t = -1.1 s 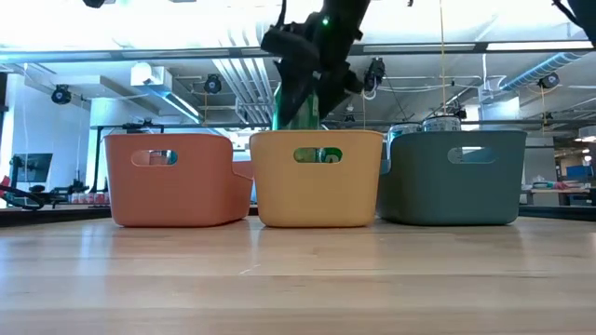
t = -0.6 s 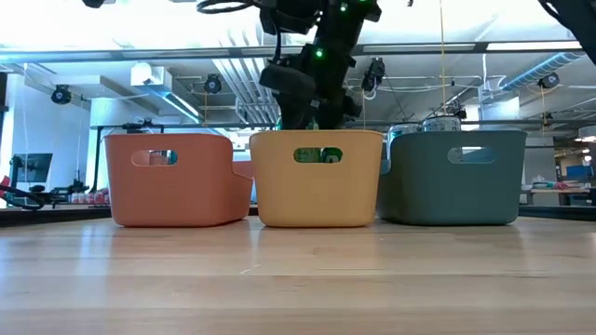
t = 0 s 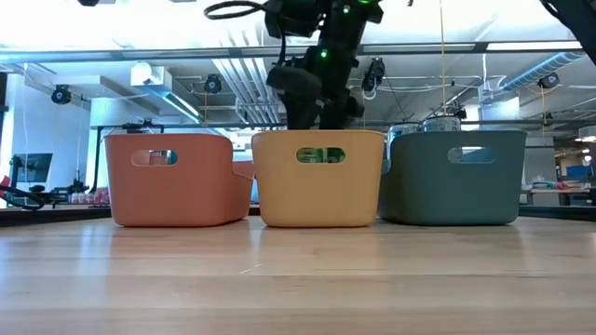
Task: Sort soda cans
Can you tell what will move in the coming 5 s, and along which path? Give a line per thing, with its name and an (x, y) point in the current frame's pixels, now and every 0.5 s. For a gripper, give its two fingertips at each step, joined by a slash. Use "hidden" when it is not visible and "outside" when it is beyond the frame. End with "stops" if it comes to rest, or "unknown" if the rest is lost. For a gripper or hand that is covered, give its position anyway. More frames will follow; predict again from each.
left gripper: outside outside (140, 0)/(146, 0) (164, 12)/(169, 37) (163, 31)/(170, 64) (154, 50)/(164, 86) (145, 62)/(160, 97) (135, 60)/(158, 92) (125, 58)/(156, 86) (121, 53)/(154, 79) (122, 52)/(154, 77)
right gripper: (294, 159)/(330, 160) (319, 57)/(340, 72) (352, 26)/(357, 32) (423, 26)/(425, 28) (451, 33)/(453, 36) (465, 41)/(467, 44) (472, 53)/(474, 57) (471, 72)/(473, 76) (469, 91)/(471, 96) (467, 106)/(469, 111) (467, 112)/(468, 115)

